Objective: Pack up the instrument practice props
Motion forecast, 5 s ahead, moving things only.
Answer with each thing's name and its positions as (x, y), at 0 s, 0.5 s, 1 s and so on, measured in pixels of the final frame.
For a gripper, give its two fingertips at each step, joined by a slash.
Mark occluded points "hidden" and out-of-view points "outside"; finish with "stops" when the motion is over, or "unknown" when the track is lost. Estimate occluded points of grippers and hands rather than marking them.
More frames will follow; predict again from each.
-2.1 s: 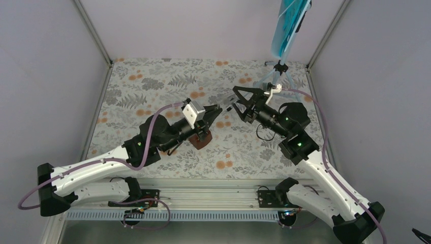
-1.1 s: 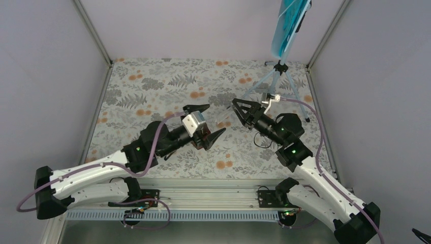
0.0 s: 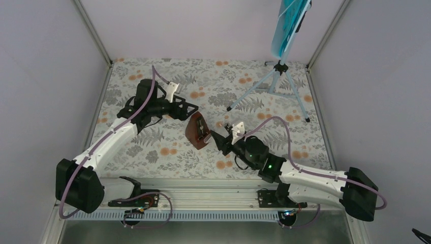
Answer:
clear plastic metronome cover: (214, 129) (212, 128) (207, 129) stops
robot's left gripper: (185, 101)/(198, 108) (191, 109)/(198, 114) stops
robot's right gripper: (211, 131)/(222, 124) (208, 130)/(218, 123) (200, 129)/(211, 122) (196, 131)/(206, 123) (194, 131)/(204, 123) (196, 130)/(205, 122) stops

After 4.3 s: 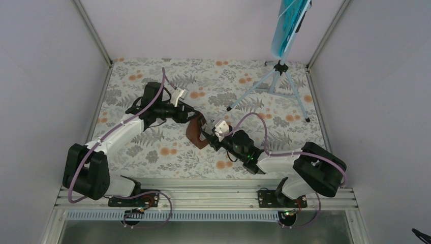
robot's right gripper: (202, 130)/(210, 121) (199, 131)/(208, 122) (198, 130)/(206, 121) (197, 128)/(206, 119) (199, 128)/(208, 119) (200, 127)/(208, 118) (199, 128)/(207, 119) (197, 127)/(206, 118) (197, 127)/(208, 117) (196, 129)/(212, 114) (211, 122)/(230, 109)

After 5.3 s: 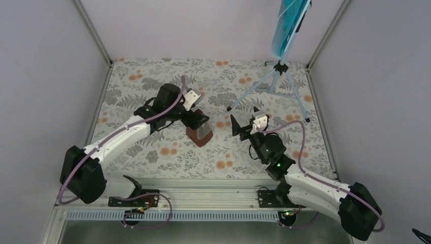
brown wooden metronome: (199, 129) (199, 129) (196, 128) (193, 127) (191, 127) (191, 126) (192, 124) (191, 123) stops
clear plastic metronome cover: (203, 127) (203, 127) (200, 126) (198, 124) (197, 123) (198, 123) (199, 119) (198, 118) (197, 117) stops
robot's left gripper: (195, 106)/(208, 119) (199, 110)/(206, 118) (193, 109)/(202, 114) (185, 111)/(200, 113) (185, 93)/(206, 101) (184, 89)/(201, 100) (185, 95)/(202, 106) (185, 101)/(200, 110) stops
robot's right gripper: (232, 115)/(254, 108) (236, 114)/(258, 109) (233, 117)/(255, 111) (215, 132)/(232, 123) (194, 145)/(206, 136) (201, 136)/(215, 131) (197, 140)/(211, 129) (194, 141)/(209, 130) (192, 136)/(207, 124) (194, 133)/(204, 125) (195, 134)/(206, 125)

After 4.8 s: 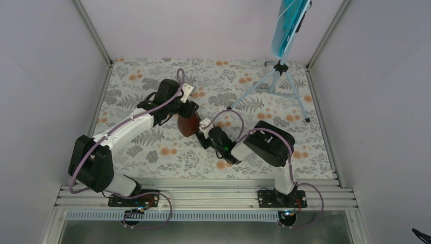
brown wooden metronome: (189, 121) (190, 120) (190, 120) (179, 125) (175, 126) (176, 107) (169, 88) stops
clear plastic metronome cover: (196, 115) (197, 114) (197, 113) (184, 120) (180, 122) (180, 102) (170, 82) stops
robot's left gripper: (188, 101)/(198, 107) (179, 97)/(197, 108) (160, 84)/(183, 93) (159, 85)/(182, 94) (157, 85)/(180, 93) (154, 84)/(178, 92) (153, 84)/(177, 92) (148, 84)/(173, 91) (135, 82)/(161, 86) stops
robot's right gripper: (196, 132)/(204, 126) (200, 132)/(216, 121) (204, 115)/(214, 111) (184, 144)/(192, 135) (178, 136)/(192, 120) (173, 113)/(189, 105) (162, 97)/(177, 94) (169, 109)/(188, 101) (242, 87)/(263, 88) (287, 48)/(305, 53) (284, 45)/(299, 44)

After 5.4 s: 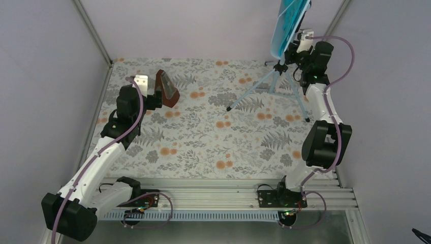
music stand with blue sheet music: (283, 53) (268, 53) (252, 54) (239, 55) (239, 55) (239, 55) (239, 55) (238, 55) (225, 56) (220, 54) (231, 50)
robot's left gripper: (134, 85)/(159, 87) (136, 85)/(160, 88) (139, 85)/(163, 89) (141, 84)/(165, 89) (140, 84)/(164, 89) (136, 84)/(161, 88) (135, 84)/(160, 88) (138, 85)/(162, 89) (141, 85)/(164, 90) (154, 85)/(175, 94) (165, 87)/(183, 99)
robot's right gripper: (283, 42)/(288, 41) (272, 53)/(274, 52) (229, 73)/(230, 70) (219, 80)/(220, 71) (244, 77)/(256, 70) (236, 111)/(249, 114) (218, 117)/(231, 119) (212, 112)/(219, 112) (217, 117)/(219, 116) (220, 116)/(221, 115) (223, 113)/(224, 112)

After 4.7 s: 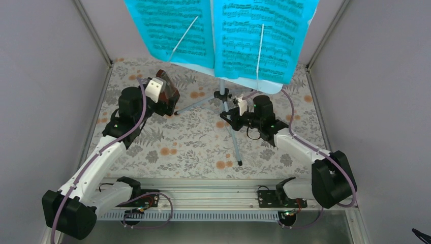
music stand with blue sheet music: (223, 53) (236, 49) (232, 47) (227, 45) (223, 43) (214, 41) (239, 46) (249, 46) stops
robot's left gripper: (158, 85)/(179, 96) (171, 89)/(187, 103) (199, 97)/(207, 107) (211, 97)/(214, 101) (211, 99)/(212, 101) (207, 96)/(208, 98) (204, 96)/(210, 101) (187, 87)/(206, 98) (148, 70)/(172, 75) (154, 45)/(170, 51) (173, 40)/(180, 42)
robot's right gripper: (220, 115)/(222, 114) (223, 112)/(225, 111) (224, 112)/(225, 111) (224, 112)/(225, 111) (229, 103)/(231, 102) (227, 98)/(228, 97) (231, 103)/(233, 102) (235, 102)/(239, 101) (233, 104)/(249, 99) (207, 129)/(215, 118) (205, 128)/(212, 117)

